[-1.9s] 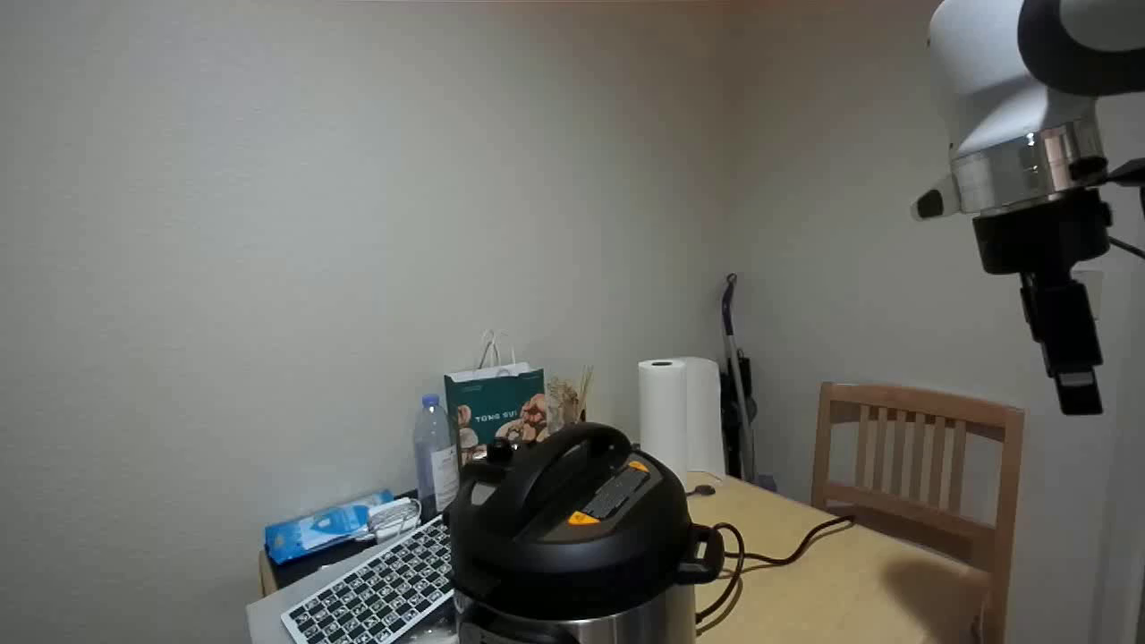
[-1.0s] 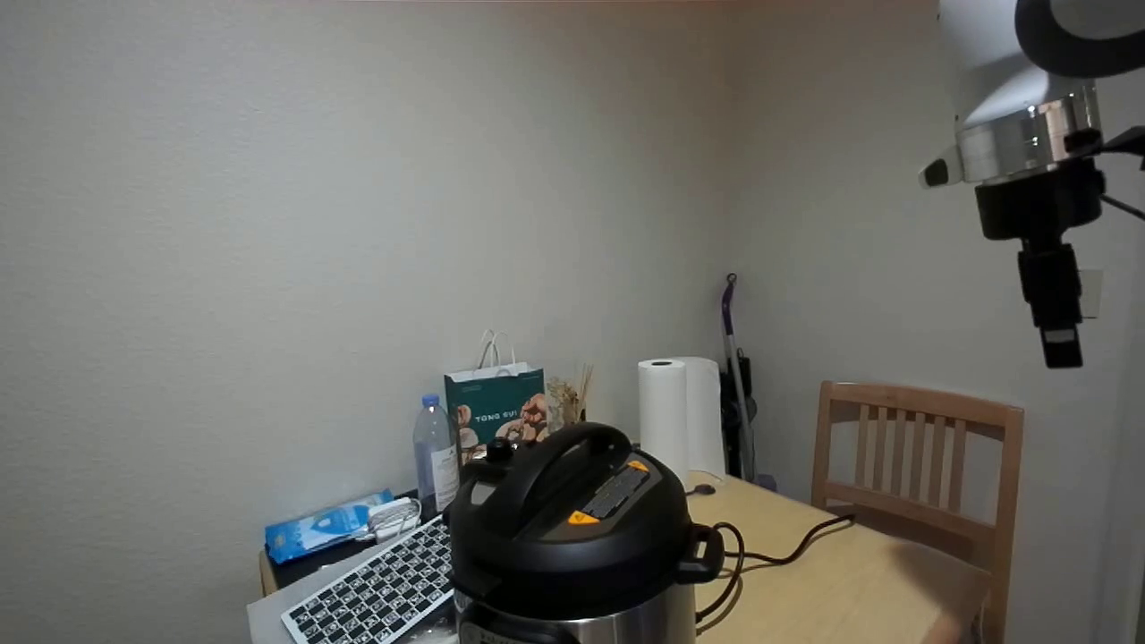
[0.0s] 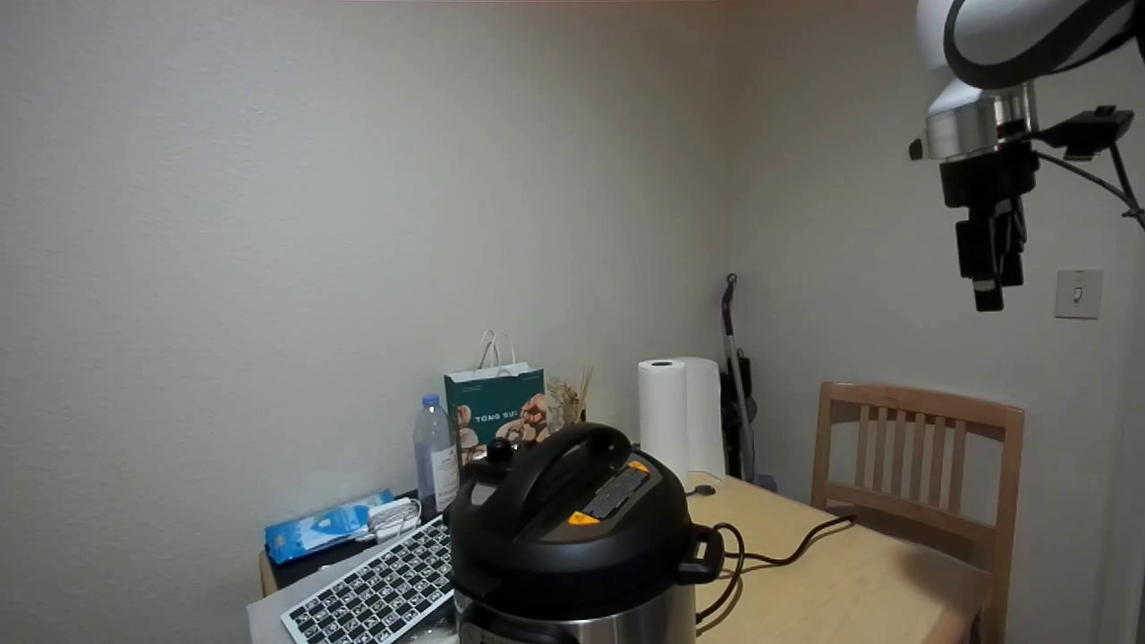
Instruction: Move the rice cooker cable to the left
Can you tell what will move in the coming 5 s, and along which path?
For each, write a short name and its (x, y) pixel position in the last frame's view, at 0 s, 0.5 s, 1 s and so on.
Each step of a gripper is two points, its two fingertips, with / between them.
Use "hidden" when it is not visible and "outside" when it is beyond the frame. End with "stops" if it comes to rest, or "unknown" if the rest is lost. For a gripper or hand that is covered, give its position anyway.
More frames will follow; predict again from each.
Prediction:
gripper: (1013, 286)/(992, 309) (1003, 339)/(974, 362) (998, 344)/(969, 367) (976, 382)/(942, 401) (959, 392)/(924, 411) (929, 410)/(890, 430) (917, 420)/(879, 441) (909, 458)/(860, 470) (905, 470)/(852, 479) (888, 483)/(833, 486) (876, 493)/(823, 497)

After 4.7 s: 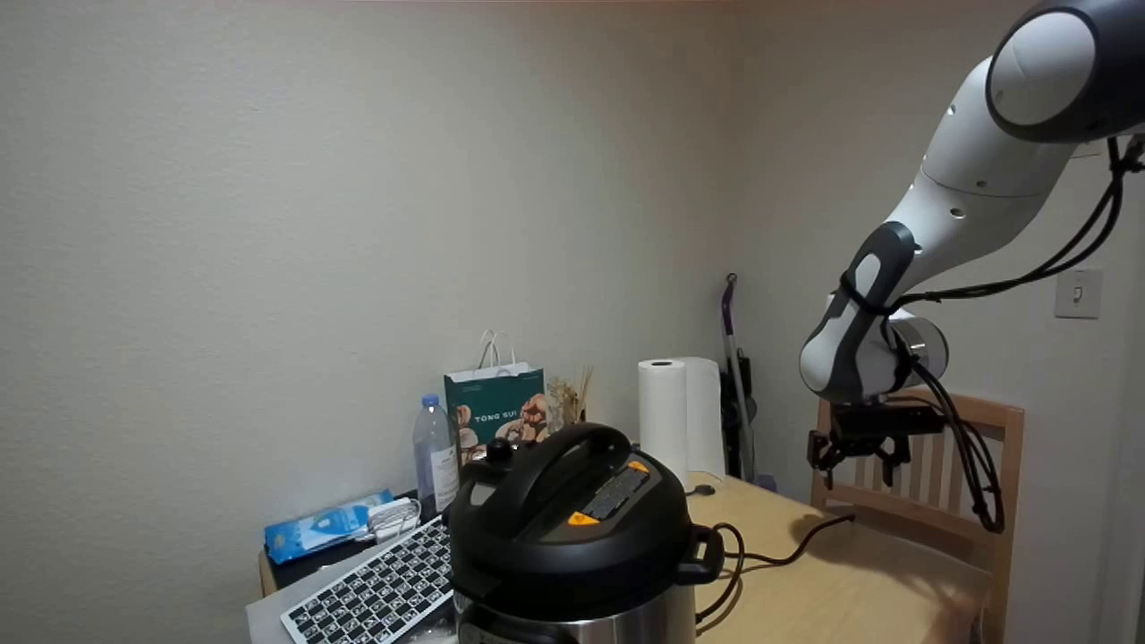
black power cable: (759, 560) (759, 560) (759, 560) (759, 560) (759, 560) (760, 563) (760, 570) (760, 578) (764, 594) (759, 593) (722, 580)
gripper: (886, 484)/(832, 487) (862, 493)/(811, 499) (856, 506)/(803, 506) (845, 520)/(792, 515) (859, 538)/(813, 535) (846, 541)/(826, 538) (833, 533)/(823, 533) (814, 544)/(806, 546) (817, 577)/(809, 581) (817, 572)/(810, 576) (705, 561)/(699, 567)

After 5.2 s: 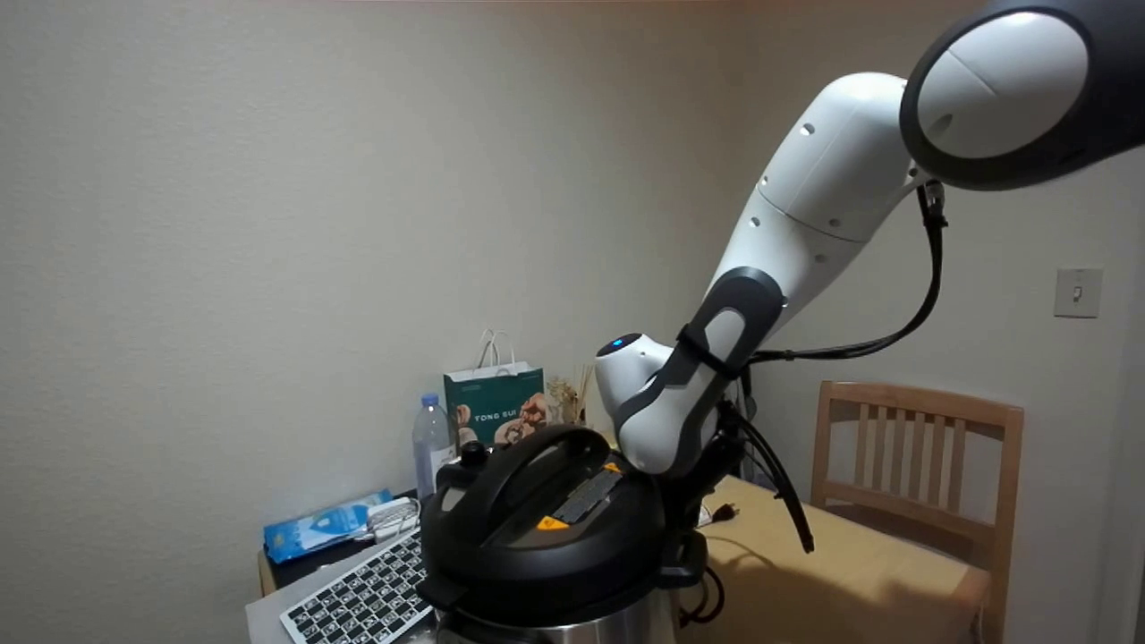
black power cable: (705, 574) (710, 578) (722, 582) (729, 584) (734, 586) (743, 588) (751, 589) (757, 589) stops
gripper: (689, 556)/(683, 563) (695, 551)/(683, 563) (698, 506)/(670, 530) (734, 434)/(696, 456) (749, 424)/(710, 444) (772, 432)/(729, 444) (778, 436)/(735, 447) (810, 478)/(766, 494) (812, 487)/(769, 504) (797, 514)/(757, 532) (798, 517)/(767, 529)

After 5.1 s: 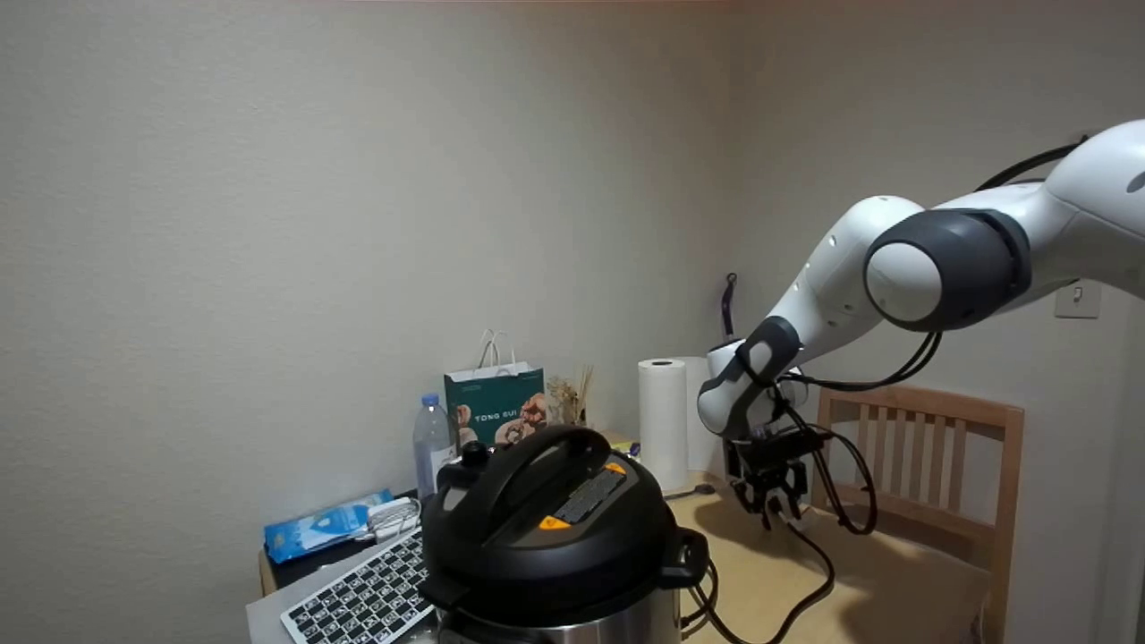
black power cable: (766, 589) (766, 591) (766, 592) (756, 592) (742, 596) (738, 599) (737, 601) (739, 602) (742, 604) (754, 611) (755, 614)
gripper: (799, 517)/(769, 527) (786, 524)/(776, 526) (794, 527)/(772, 528) (759, 525)/(752, 525) (719, 551)/(712, 554) (714, 556)/(707, 560) (714, 574)/(709, 579) (722, 586)/(719, 592) (728, 593)/(725, 599) (747, 606)/(746, 613) (753, 613)/(752, 620)

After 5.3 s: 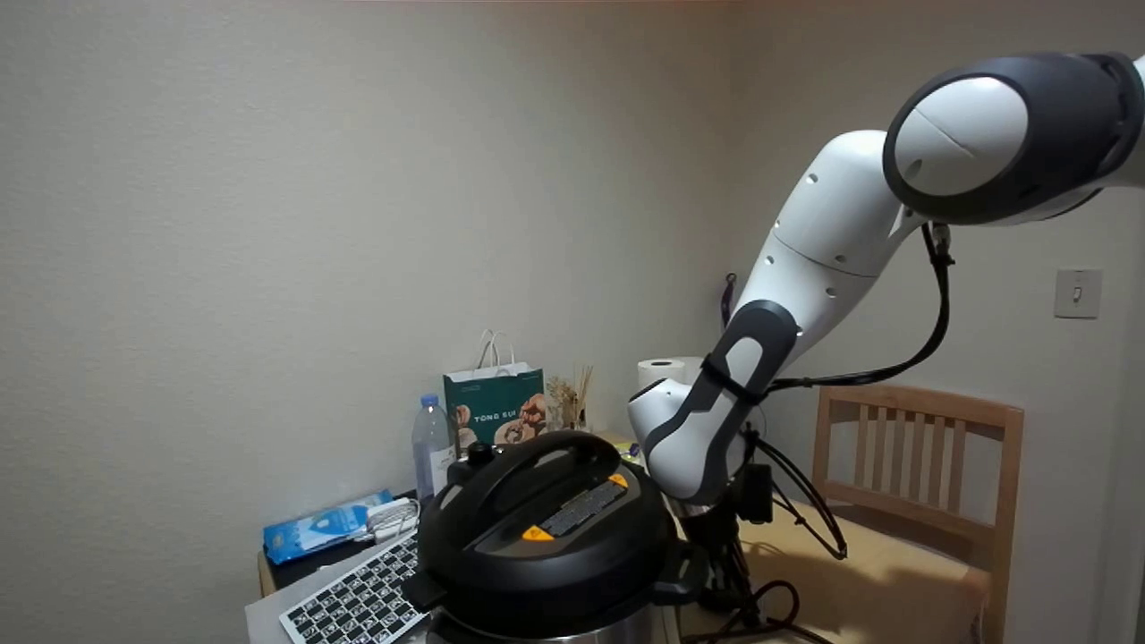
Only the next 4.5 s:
gripper: (754, 613)/(754, 623) (753, 602)/(752, 631) (744, 588)/(739, 628) (705, 560)/(688, 591) (706, 554)/(688, 584) (735, 530)/(715, 562) (734, 535)/(705, 558) (682, 466)/(644, 479) (681, 447)/(642, 459) (697, 432)/(657, 441)

